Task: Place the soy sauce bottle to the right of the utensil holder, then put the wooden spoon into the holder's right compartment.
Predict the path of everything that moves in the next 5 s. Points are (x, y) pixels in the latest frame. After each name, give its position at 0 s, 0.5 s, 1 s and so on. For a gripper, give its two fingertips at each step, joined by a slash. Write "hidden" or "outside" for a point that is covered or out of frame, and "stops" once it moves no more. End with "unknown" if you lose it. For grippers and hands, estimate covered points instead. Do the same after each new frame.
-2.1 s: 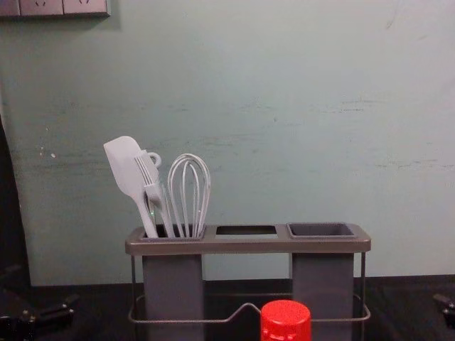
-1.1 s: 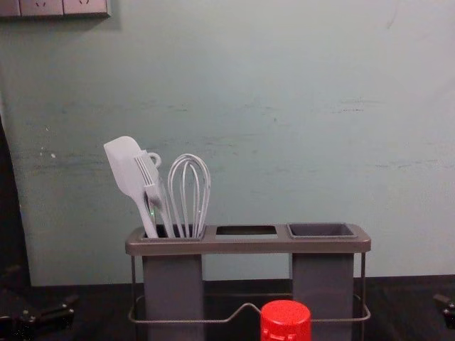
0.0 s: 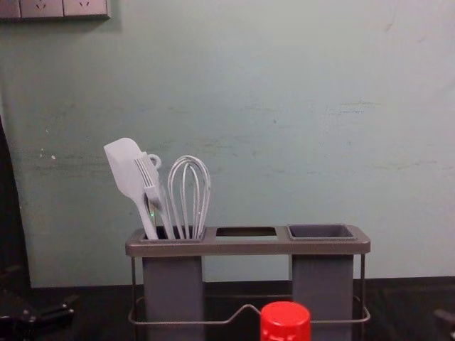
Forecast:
soy sauce bottle with red cap: (286, 328) (286, 328) (286, 328) (286, 328) (286, 328) (293, 323) (320, 312) (358, 303) (397, 293) (415, 287) (406, 289)
robot's right gripper: (443, 321)/outside outside outside/(385, 316) outside/(331, 305) outside/(289, 307) outside/(277, 323) (300, 271)/(330, 255) (434, 255)/outside (417, 236)/(438, 228) (394, 229)/(414, 224) (390, 232)/(410, 226)

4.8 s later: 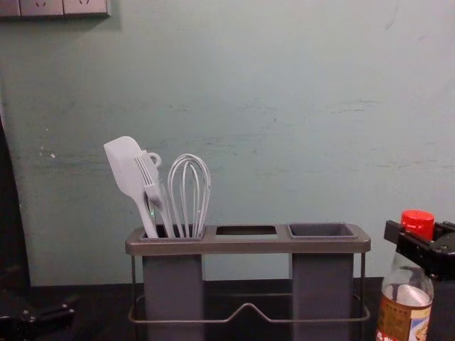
soy sauce bottle with red cap: (407, 288) (403, 291) (398, 290) stops
robot's right gripper: (391, 230)/(410, 225) (386, 235)/(406, 229) (379, 205)/(423, 192) (360, 162)/(416, 143) (277, 288)/(340, 250) outside/(316, 335) outside/(318, 336) outside outside outside outside

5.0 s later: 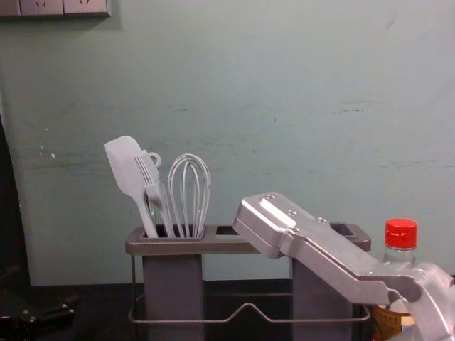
wooden spoon: hidden hidden hidden hidden (314, 320) (384, 249) (416, 168) (417, 162) (417, 158) (365, 131) (324, 117)
robot's right gripper: outside outside outside outside outside/(329, 320) (309, 226)/(365, 200) (351, 129)/(412, 111) (353, 128)/(414, 110) (351, 129)/(413, 112) (298, 81)/(352, 65) (251, 60)/(297, 45)

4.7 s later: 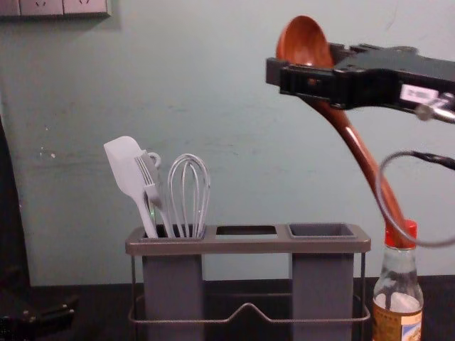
wooden spoon: (339, 118) (315, 116) (296, 115) (303, 117) (304, 153) (317, 185) (308, 206) (299, 227) (302, 232) stops
robot's right gripper: (272, 72)/(322, 55) (246, 55)/(291, 41) (248, 63)/(294, 55) (262, 61)/(309, 54) (265, 97)/(311, 90) (279, 125)/(324, 120) (272, 135)/(317, 129) (269, 135)/(323, 128) (273, 106)/(328, 101) outside (425, 21)/outside

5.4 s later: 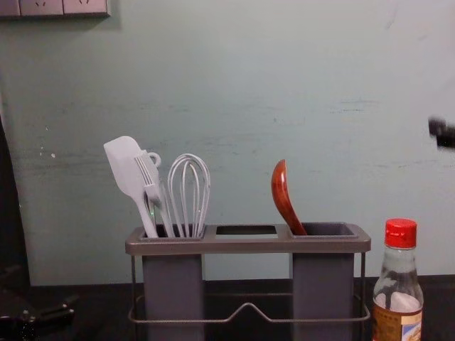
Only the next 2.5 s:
robot's right gripper: (433, 125)/outside (450, 207)/outside (435, 248)/outside (428, 243)/outside stops

